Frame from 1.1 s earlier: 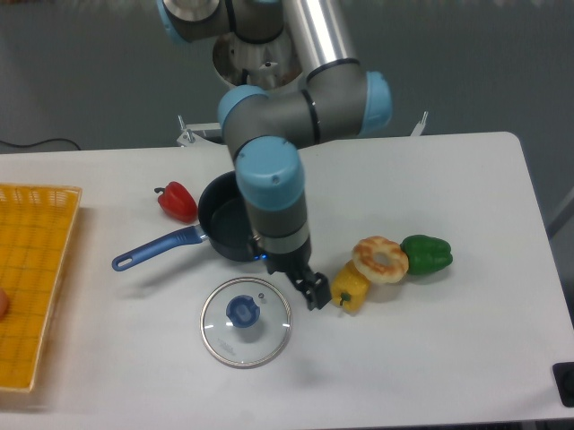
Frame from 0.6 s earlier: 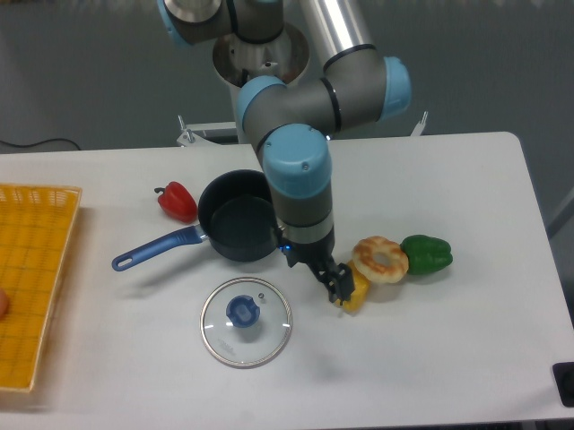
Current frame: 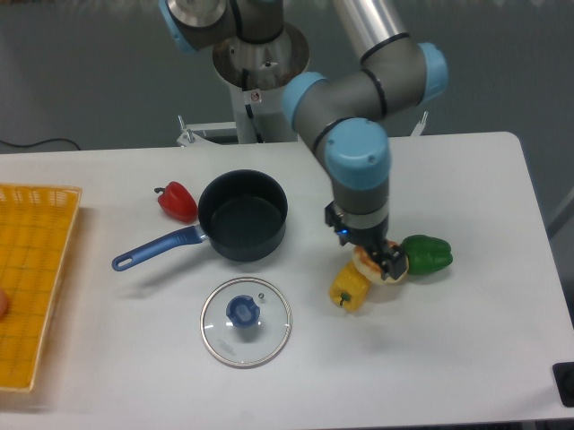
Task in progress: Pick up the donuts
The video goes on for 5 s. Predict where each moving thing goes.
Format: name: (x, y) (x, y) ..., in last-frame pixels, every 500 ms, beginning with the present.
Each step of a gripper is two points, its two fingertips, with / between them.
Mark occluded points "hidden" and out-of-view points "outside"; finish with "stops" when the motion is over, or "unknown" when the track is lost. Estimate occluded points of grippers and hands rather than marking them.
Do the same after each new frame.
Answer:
glazed donut: (379, 260) (379, 260) (379, 260) (379, 260) (379, 260) (379, 261) (379, 262) (378, 262) (373, 261) (373, 255) (365, 230)
gripper: (385, 273)/(347, 242) (409, 265)/(375, 231) (415, 280)/(380, 247) (420, 284)/(386, 251) (420, 292)/(387, 259) (418, 291)/(385, 258) (411, 291)/(380, 259) (403, 285)/(383, 263) (390, 278)/(379, 265) (394, 271)/(384, 260) (392, 250)/(382, 239)

